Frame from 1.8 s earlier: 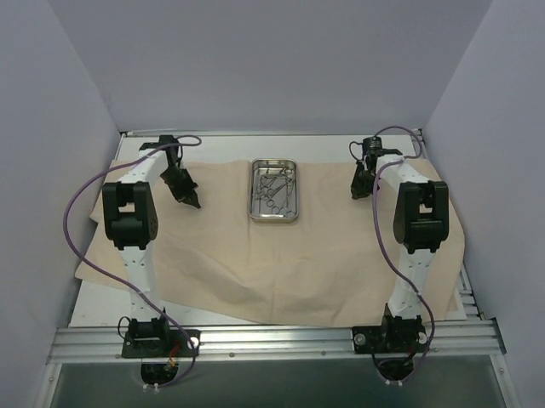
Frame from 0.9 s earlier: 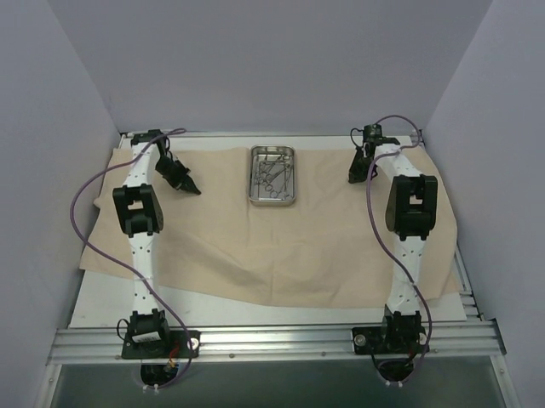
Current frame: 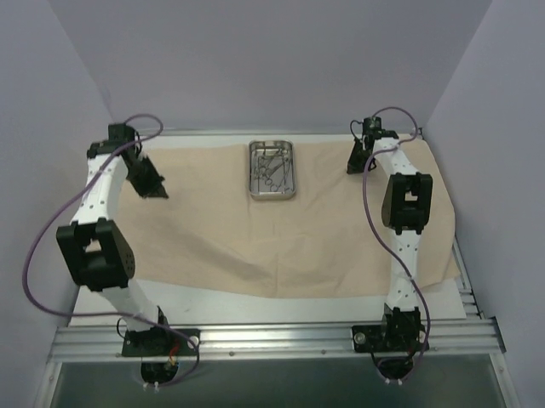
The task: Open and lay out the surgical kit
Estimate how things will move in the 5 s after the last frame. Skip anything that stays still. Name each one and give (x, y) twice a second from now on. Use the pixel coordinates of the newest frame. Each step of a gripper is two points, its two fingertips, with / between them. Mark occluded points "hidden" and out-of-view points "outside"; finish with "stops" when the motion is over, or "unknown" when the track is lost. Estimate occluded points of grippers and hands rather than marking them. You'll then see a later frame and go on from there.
robot's left gripper: (168, 198)/(168, 198) (173, 236)/(173, 236) (177, 258)/(177, 258) (168, 264)/(168, 264) (180, 219)/(180, 219) (186, 213)/(186, 213) (184, 216)/(184, 216) (174, 217)/(174, 217) (176, 218)/(176, 218) (177, 207)/(177, 207) (179, 183)/(179, 183)
robot's right gripper: (348, 173)/(350, 174) (342, 164)/(345, 165) (341, 161)/(344, 162) (336, 166)/(339, 167) (353, 196)/(355, 197) (348, 217)/(351, 218) (338, 201)/(341, 202) (310, 205)/(312, 206) (343, 209)/(345, 211) (353, 192)/(355, 193) (352, 174)/(354, 176)

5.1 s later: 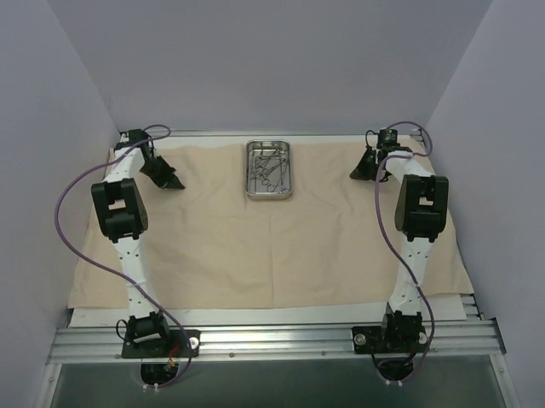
robot's left gripper: (183, 187)/(183, 187) (198, 187)/(198, 187) (186, 193)/(186, 193) (181, 181)/(181, 180) (181, 178)/(182, 177) (182, 178)/(182, 177) (171, 175)/(173, 173) (172, 195)/(174, 193) (166, 213)/(168, 210) (163, 219)/(168, 215) (170, 229)/(170, 229)
robot's right gripper: (352, 175)/(355, 177) (373, 177)/(375, 178) (373, 175)/(375, 176) (373, 176)/(375, 177) (372, 177)/(374, 178) (372, 181)/(374, 182) (374, 186)/(376, 187) (376, 186)/(378, 188) (378, 186)/(381, 188) (347, 184)/(366, 191) (346, 193)/(349, 194)

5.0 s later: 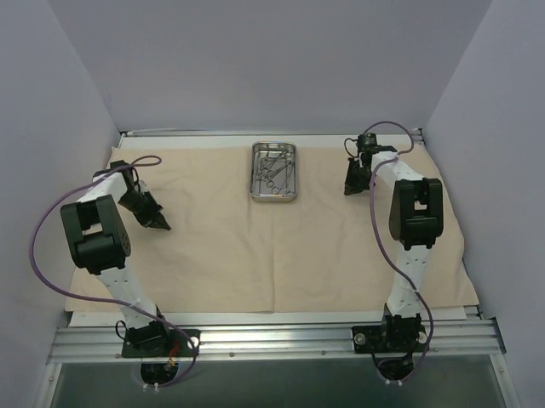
robot's left gripper: (170, 229)/(170, 229) (161, 231)/(161, 231) (148, 235)/(148, 235) (145, 255)/(145, 255) (155, 236)/(155, 236) (162, 241)/(162, 241) (161, 239)/(161, 239) (160, 239)/(160, 239) (160, 243)/(160, 243) (142, 237)/(143, 237) (137, 258)/(137, 258)
robot's right gripper: (346, 193)/(349, 194) (365, 197)/(368, 198) (335, 213)/(338, 214) (369, 238)/(371, 239) (417, 229)/(420, 231) (392, 245)/(394, 246) (402, 249)/(405, 250) (412, 228)/(414, 229) (407, 228)/(409, 230) (366, 213)/(368, 214) (336, 226)/(339, 227)

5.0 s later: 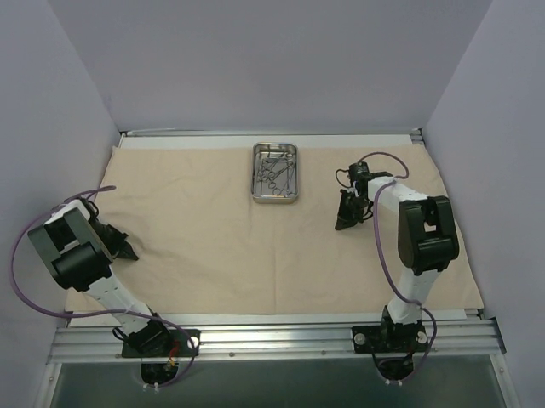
steel instrument tray: (275, 173) (275, 173) (275, 173) (275, 173) (272, 174) (241, 187) (223, 193) (219, 195) (214, 200) stops
steel ring-handled forceps: (277, 174) (277, 174) (277, 174) (277, 174) (274, 175) (244, 189) (227, 196) (223, 198) (219, 201) stops
robot's left gripper: (137, 258)/(137, 258) (136, 260)/(136, 260) (133, 225)/(134, 224) (185, 207)/(188, 205) (185, 207)/(188, 206) (181, 198)/(183, 196) (180, 200)/(182, 199) (181, 201)/(184, 199) (196, 204)/(198, 201) (212, 190)/(215, 189) (218, 192)/(223, 192)
robot's right gripper: (337, 228)/(340, 229) (356, 229)/(358, 230) (318, 176)/(334, 180) (289, 179)/(306, 181) (291, 181)/(294, 181) (262, 192)/(266, 192) (238, 200)/(242, 200) (239, 205)/(243, 206) (229, 208)/(239, 209) (250, 176)/(270, 178) (325, 174)/(342, 179)

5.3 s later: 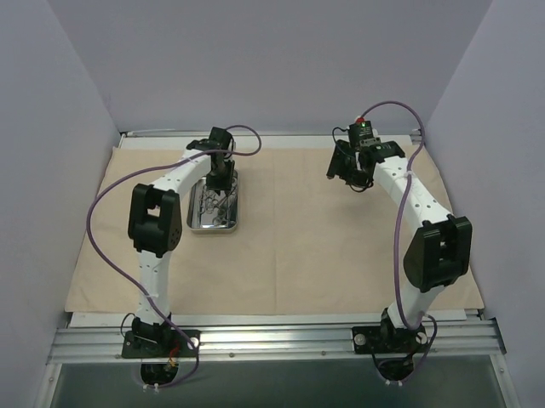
steel ring-handled forceps: (218, 202) (218, 202) (217, 200) (209, 196) (222, 205) (241, 217) (254, 224) stops
robot's left gripper: (221, 194)/(227, 194) (222, 196)/(230, 198) (225, 196)/(225, 196) (211, 193)/(212, 193) (234, 190)/(234, 190) (235, 187)/(235, 187) (212, 193)/(212, 193) (206, 197)/(206, 197) (197, 200)/(197, 199) (193, 199)/(193, 198) (189, 199)/(189, 198)
robot's right gripper: (330, 176)/(347, 182) (334, 179)/(351, 185) (334, 177)/(351, 183) (314, 177)/(331, 182) (258, 178)/(270, 180) (263, 184)/(272, 185) (260, 226)/(267, 225) (260, 236)/(271, 235) (258, 233)/(265, 232) (249, 224)/(258, 223) (252, 227)/(258, 226)

